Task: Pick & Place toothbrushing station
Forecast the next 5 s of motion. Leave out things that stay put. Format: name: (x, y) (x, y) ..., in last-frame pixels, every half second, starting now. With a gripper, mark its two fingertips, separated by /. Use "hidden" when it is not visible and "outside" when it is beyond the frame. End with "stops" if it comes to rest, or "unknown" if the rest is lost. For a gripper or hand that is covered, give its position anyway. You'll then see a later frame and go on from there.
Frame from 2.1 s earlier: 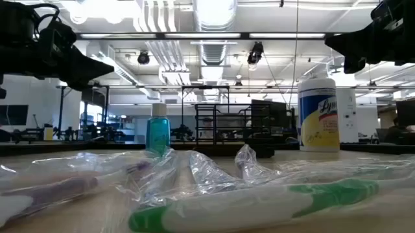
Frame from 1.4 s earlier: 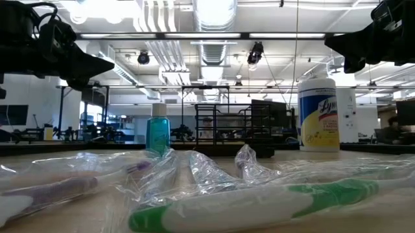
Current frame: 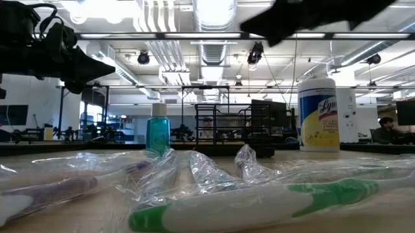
blue mouthwash bottle: (158, 131) (158, 131) (158, 131) (158, 129) (158, 122) (157, 115) (196, 41) (242, 42) (233, 66) (223, 83) (232, 85)
robot's left gripper: (113, 76)/(113, 76) (113, 80)/(112, 79) (112, 82)/(112, 82) (113, 83)/(113, 83) (113, 84)/(113, 83) (113, 84)/(113, 83) (112, 85)/(112, 85) (113, 85)/(113, 85) (113, 87)/(113, 86) (113, 90)/(113, 90) (113, 90)/(113, 90)
robot's right gripper: (234, 27)/(234, 27) (173, 65)/(170, 70) (163, 86)/(157, 91) (160, 98)/(156, 103) (158, 109)/(154, 113) (157, 95)/(155, 97) (197, 5)/(195, 10) (253, 24)/(253, 28) (232, 48)/(233, 50) (218, 68)/(218, 70) (228, 70)/(228, 72)

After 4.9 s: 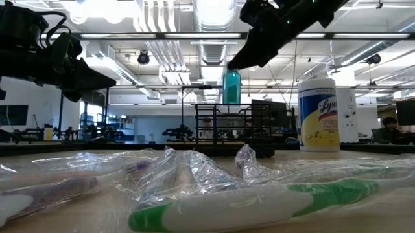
blue mouthwash bottle: (231, 83) (233, 92) (231, 106) (226, 117) (226, 118) (224, 126) (225, 127) (228, 127) stops
robot's right gripper: (229, 69)/(229, 70) (230, 76)/(230, 77) (227, 89)/(227, 90) (222, 99)/(222, 100) (222, 100)/(222, 101) (219, 110)/(219, 111) (219, 107)/(219, 108) (220, 90)/(220, 93) (240, 48)/(238, 52) (293, 24)/(292, 25) (309, 43)/(308, 43)

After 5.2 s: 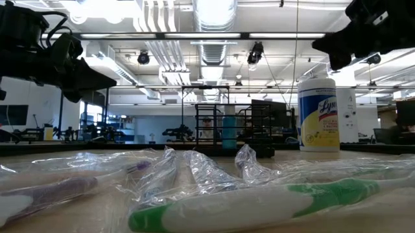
robot's right gripper: (313, 46)/(313, 46) (317, 47)/(317, 47) (328, 33)/(328, 33) outside/(405, 7) outside outside outside outside outside outside outside

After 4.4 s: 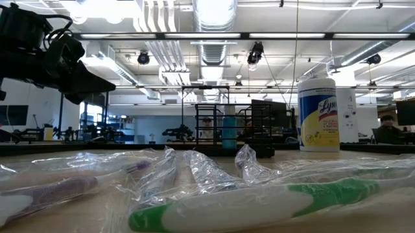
blue mouthwash bottle: hidden hidden hidden hidden hidden (379, 35) (273, 27) (253, 63) (247, 75) (242, 84) (241, 90)
robot's left gripper: (111, 96)/(111, 96) (111, 97)/(111, 96) (111, 96)/(111, 96) (111, 96)/(111, 96) (111, 96)/(111, 96) (111, 97)/(111, 96) (111, 97)/(111, 97) (111, 98)/(111, 98) (111, 103)/(111, 103) (110, 106)/(110, 106) (110, 109)/(110, 109)
robot's right gripper: outside outside outside outside outside outside (277, 8)/(275, 10) (257, 47)/(253, 48) (247, 57)/(242, 57) (247, 64)/(243, 65) (244, 71)/(239, 72)

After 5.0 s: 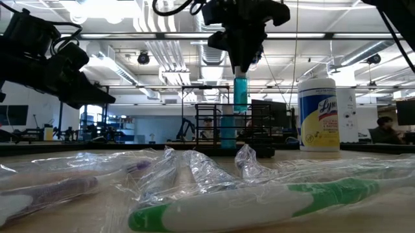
blue mouthwash bottle: (241, 90) (241, 101) (241, 111) (241, 122) (238, 124) (235, 127) stops
robot's right gripper: (244, 71)/(239, 72) (245, 80)/(240, 82) (242, 87)/(238, 89) (243, 102)/(238, 103) (240, 104)/(235, 105) (238, 104)/(231, 106) (243, 76)/(237, 80) outside outside (305, 25)/(305, 25) (309, 49)/(309, 49)

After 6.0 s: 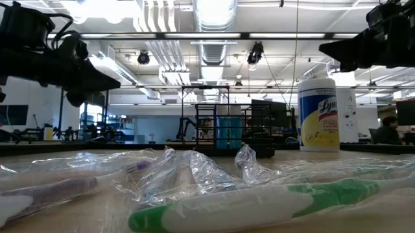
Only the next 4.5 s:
pale toothbrush in plastic wrapper: (79, 168) (79, 168) (79, 168) (79, 168) (79, 168) (79, 168) (78, 164) (126, 68) (183, 26) (211, 27)
robot's left gripper: (119, 88)/(119, 88) (129, 42)/(130, 41) (140, 83)/(143, 81) (110, 130)/(131, 120) (110, 147)/(133, 145) (116, 172)/(134, 177) (126, 167)/(127, 168) (170, 57)/(170, 57) outside (205, 25)/(205, 25)
robot's right gripper: (319, 48)/(319, 48) (319, 53)/(319, 53) (319, 57)/(319, 57) (319, 59)/(319, 59) (319, 62)/(319, 62) stops

